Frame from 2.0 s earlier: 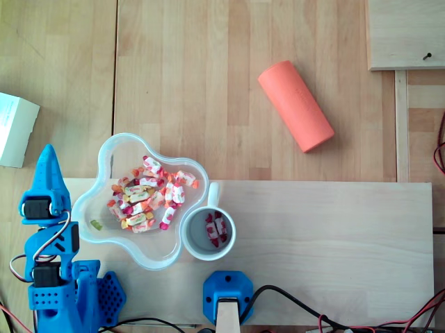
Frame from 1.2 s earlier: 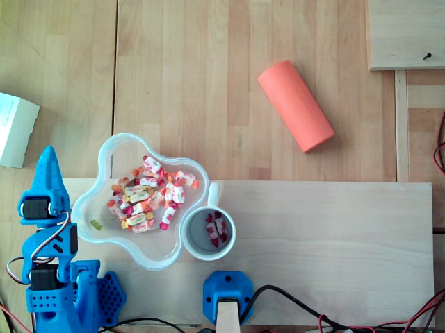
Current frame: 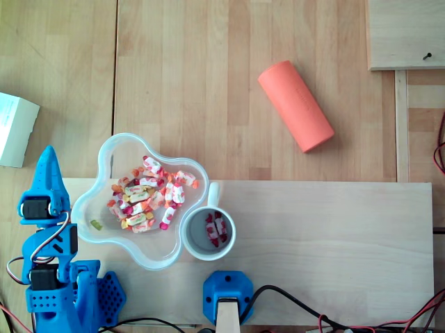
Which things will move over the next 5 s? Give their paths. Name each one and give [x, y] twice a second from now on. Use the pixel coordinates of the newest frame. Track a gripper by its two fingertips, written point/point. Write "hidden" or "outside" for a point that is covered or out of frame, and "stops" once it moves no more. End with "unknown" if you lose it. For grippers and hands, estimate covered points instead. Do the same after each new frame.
gripper: [48, 147]/[47, 147] [54, 148]/[54, 148] [105, 149]/[105, 149] [134, 177]/[134, 177] [154, 207]/[154, 207] [155, 212]/[160, 213] [157, 219]/[175, 225] [156, 226]/[173, 234] [159, 214]/[175, 221] [155, 215]/[171, 222] [159, 221]/[174, 229]

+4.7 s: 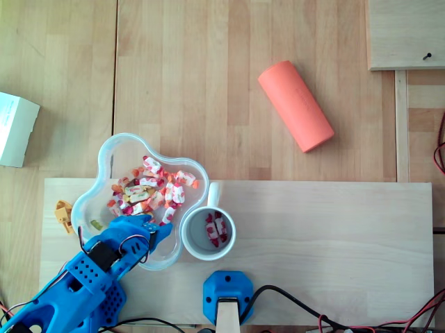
pink and white wrapped candy: [168, 216] [168, 216] [168, 216] [168, 216] [168, 216] [167, 213] [167, 209] [167, 203] [168, 198] [169, 200] [181, 218]
gripper: [154, 216]/[170, 223] [160, 222]/[175, 230] [162, 219]/[177, 228] [161, 210]/[177, 219] [163, 210]/[178, 219] [162, 211]/[173, 218] [162, 211]/[167, 214] [169, 201]/[174, 204] [168, 195]/[173, 198] [166, 198]/[172, 202] [186, 221]/[190, 226]

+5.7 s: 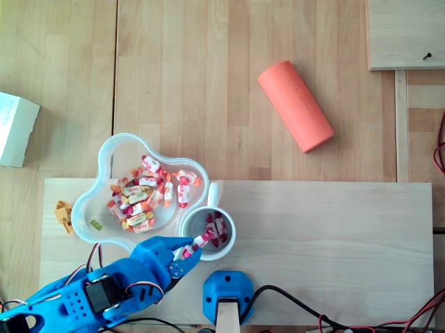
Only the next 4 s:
pink and white wrapped candy: [198, 243] [199, 242] [202, 237] [207, 226] [211, 228] [212, 232] [213, 236] stops
gripper: [195, 242]/[200, 247] [196, 241]/[199, 247] [204, 231]/[208, 237] [204, 224]/[208, 230] [204, 224]/[216, 240] [204, 224]/[214, 237] [201, 222]/[201, 222] [201, 222]/[202, 222] [184, 191]/[184, 191]

